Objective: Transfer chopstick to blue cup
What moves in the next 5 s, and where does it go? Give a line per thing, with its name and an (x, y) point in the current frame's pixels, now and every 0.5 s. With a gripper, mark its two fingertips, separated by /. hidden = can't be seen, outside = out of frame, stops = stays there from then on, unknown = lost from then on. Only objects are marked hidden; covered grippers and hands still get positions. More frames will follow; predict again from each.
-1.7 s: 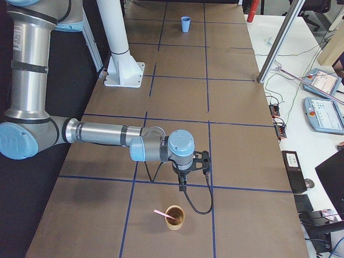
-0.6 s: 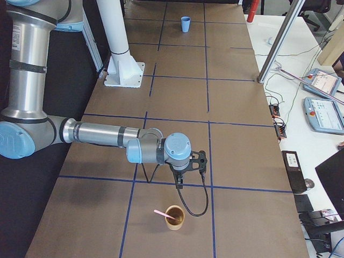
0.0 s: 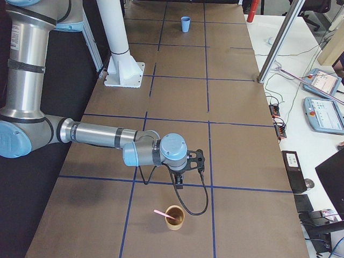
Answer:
blue cup: (185, 24) (185, 24) (185, 24) (186, 24) (186, 29) (186, 43) (185, 57) (184, 66) (183, 68) stops
robot's left gripper: outside/(189, 3) (193, 6)/(188, 11) (191, 15)/(187, 19) (188, 19)/(185, 22) (188, 20)/(187, 20) (191, 26)/(191, 26) (182, 50)/(182, 50) (181, 64)/(182, 64) (180, 66)/(180, 66) (180, 62)/(181, 65) (178, 56)/(180, 61)
robot's right gripper: (180, 164)/(181, 183) (179, 164)/(180, 183) (179, 164)/(180, 183) (179, 164)/(180, 183) (179, 164)/(180, 183) (179, 164)/(180, 183) (178, 165)/(178, 184) (178, 164)/(178, 183) (178, 163)/(179, 182) (179, 163)/(179, 182) (180, 176)/(177, 196)

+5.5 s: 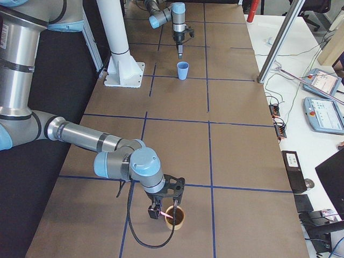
pink chopstick: (167, 216) (166, 215) (166, 215) (168, 201) (171, 181) (174, 161) hidden hidden (180, 54) (182, 54) (184, 55)
tan wooden cup: (175, 218) (175, 218) (175, 218) (177, 220) (180, 222) (182, 225) stops
robot's left gripper: (178, 54)/(179, 59) (177, 54)/(179, 59) (177, 54)/(179, 58) (177, 53)/(179, 58) (177, 53)/(179, 58) (177, 53)/(178, 58) (178, 51)/(179, 55) (184, 45)/(185, 49) stops
robot's right gripper: (166, 193)/(160, 214) (161, 199)/(155, 220) (159, 207)/(157, 215) (160, 209)/(160, 211) (163, 196)/(162, 198) (163, 154)/(162, 156) (170, 121)/(169, 122) (182, 77)/(181, 78) (180, 49)/(180, 50) (181, 45)/(181, 46) (183, 47)/(183, 48)

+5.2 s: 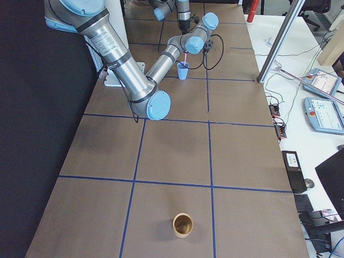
pink chopstick: (185, 55) (189, 63) hidden hidden (188, 66) stops
robot's left gripper: (184, 44)/(187, 48) (184, 44)/(187, 48) (186, 42)/(189, 46) (189, 32)/(189, 37) (190, 16)/(188, 22) (191, 1)/(188, 7) outside/(193, 0) outside outside outside outside
robot's right gripper: (185, 51)/(184, 52) (184, 53)/(181, 58) (193, 51)/(185, 63) (195, 84)/(190, 98) (187, 128)/(186, 144) (176, 162)/(178, 181) (177, 166)/(180, 185) (178, 166)/(181, 185) (181, 163)/(184, 182) (184, 159)/(187, 178) (186, 158)/(189, 177)

